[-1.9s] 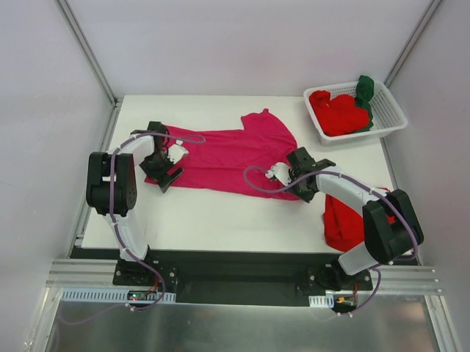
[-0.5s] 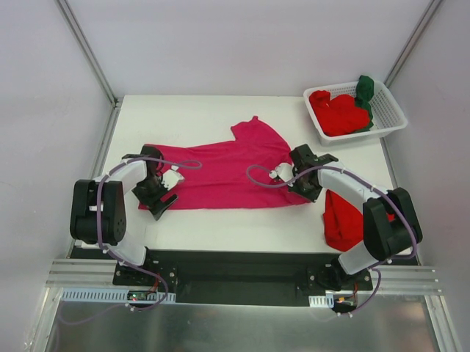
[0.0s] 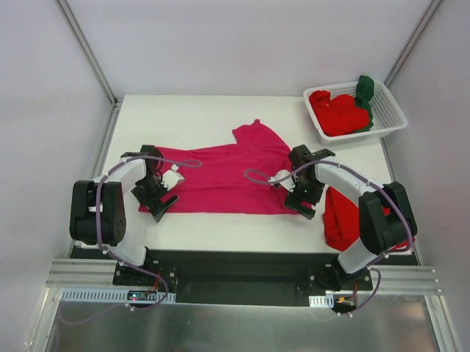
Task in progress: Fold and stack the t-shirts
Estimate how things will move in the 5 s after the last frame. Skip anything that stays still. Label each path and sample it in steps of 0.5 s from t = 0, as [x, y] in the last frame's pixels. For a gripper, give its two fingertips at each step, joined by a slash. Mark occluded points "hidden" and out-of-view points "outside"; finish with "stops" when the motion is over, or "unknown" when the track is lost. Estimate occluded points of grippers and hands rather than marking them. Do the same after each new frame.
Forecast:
robot's left gripper: [143, 204]/[158, 220] [147, 163]/[165, 179] [164, 168]/[179, 184] [169, 170]/[183, 186] [170, 170]/[185, 185] [170, 172]/[184, 187] [169, 174]/[183, 189] [173, 167]/[187, 184] [174, 180]/[188, 197] [171, 177]/[184, 196] [170, 176]/[183, 195]
robot's right gripper: [309, 218]/[316, 198] [302, 189]/[311, 168] [288, 197]/[296, 176] [282, 203]/[291, 182] [279, 207]/[288, 186] [285, 210]/[294, 189] [289, 203]/[298, 181] [290, 204]/[299, 183] [285, 197]/[295, 175] [282, 201]/[292, 180] [297, 195]/[307, 174]

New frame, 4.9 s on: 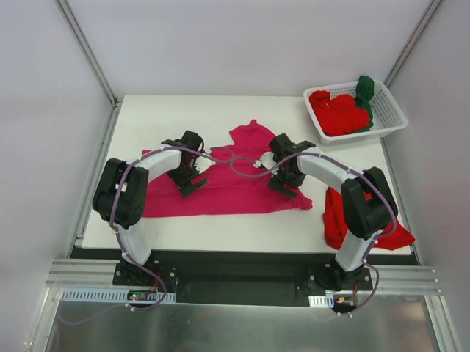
robot's left gripper: [170, 176]/[183, 195] [170, 176]/[183, 195] [165, 172]/[177, 192] [161, 169]/[172, 189] [163, 167]/[173, 189] [163, 167]/[173, 189] [163, 167]/[173, 189] [163, 167]/[173, 189] [163, 167]/[173, 189] [163, 167]/[173, 189] [167, 153]/[178, 175]
robot's right gripper: [294, 196]/[303, 175] [306, 188]/[316, 167] [309, 204]/[320, 183] [298, 218]/[308, 199] [285, 222]/[295, 204] [290, 216]/[293, 211] [289, 214]/[290, 212] [293, 214]/[293, 214] [303, 218]/[303, 218] [306, 230]/[310, 218] [292, 205]/[302, 186]

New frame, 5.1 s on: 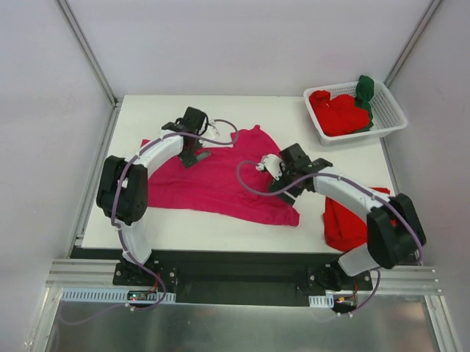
robot's left gripper: [172, 141]/[184, 162] [197, 141]/[209, 162] [200, 154]/[212, 177] [220, 167]/[228, 192] [235, 170]/[241, 195] [246, 182]/[251, 206] [256, 194]/[258, 208] [253, 190]/[255, 203] [251, 186]/[253, 198] [251, 182]/[253, 195] [252, 188]/[254, 202]
robot's right gripper: [285, 199]/[296, 181] [276, 195]/[286, 178] [300, 200]/[314, 184] [319, 199]/[334, 185] [337, 200]/[357, 187] [343, 212]/[363, 199] [342, 217]/[362, 205] [339, 221]/[360, 209] [337, 222]/[357, 211] stops

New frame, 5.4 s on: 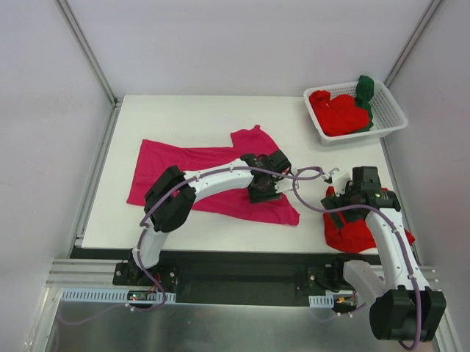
robot's left gripper: [254, 187]/[256, 200] [253, 184]/[254, 197] [252, 189]/[253, 193] [250, 188]/[250, 188] [230, 177]/[230, 178] [231, 158]/[236, 182] [222, 146]/[228, 170] [213, 135]/[221, 158] [213, 131]/[221, 154] [208, 139]/[216, 161] [185, 129]/[198, 153]
robot's right gripper: [335, 222]/[355, 210] [335, 222]/[355, 210] [335, 223]/[355, 211] [334, 223]/[355, 211] [334, 222]/[354, 210] [333, 223]/[353, 211] [327, 216]/[346, 203] [299, 217]/[310, 198] [281, 209]/[289, 189] [273, 211]/[280, 190] [275, 217]/[280, 197]

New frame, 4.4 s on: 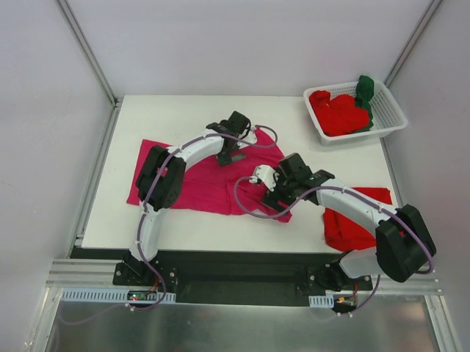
robot's left gripper: [210, 137]/[218, 159] [188, 129]/[200, 153] [162, 180]/[174, 203] [152, 183]/[165, 204] [141, 176]/[154, 197] [138, 176]/[152, 197] [135, 177]/[149, 197] [132, 163]/[148, 183] [134, 169]/[148, 189] [133, 171]/[147, 191] [129, 183]/[144, 203]
robot's right gripper: [273, 210]/[280, 190] [274, 217]/[280, 197] [277, 215]/[282, 195] [280, 217]/[286, 196] [282, 219]/[288, 198] [287, 221]/[292, 200] [287, 220]/[293, 199] [282, 212]/[288, 191] [276, 216]/[281, 195] [282, 217]/[287, 196] [288, 208]/[292, 186]

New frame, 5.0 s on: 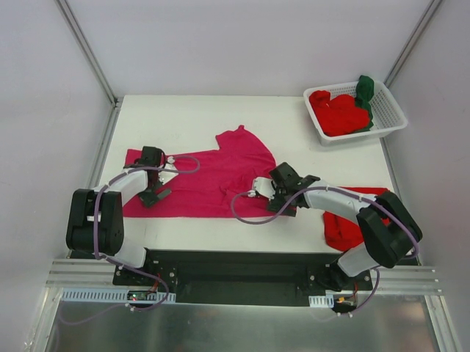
magenta t-shirt: [213, 182] [212, 183] [213, 182] [213, 179] [214, 177] [220, 178] stops
robot's left gripper: [129, 183]/[144, 203] [131, 171]/[150, 188] [137, 161]/[156, 178] [159, 140]/[176, 158] [172, 153]/[187, 173] [174, 151]/[188, 171] [208, 117]/[221, 137] [232, 131]/[241, 153] [237, 132]/[244, 152] [235, 127]/[242, 148] [236, 121]/[242, 143]
robot's right gripper: [288, 208]/[292, 186] [292, 205]/[297, 183] [282, 197]/[288, 176] [265, 191]/[272, 171] [269, 175]/[275, 155] [279, 177]/[286, 157] [283, 183]/[290, 163] [278, 185]/[285, 165] [278, 189]/[284, 168] [278, 195]/[283, 174] [278, 200]/[283, 179]

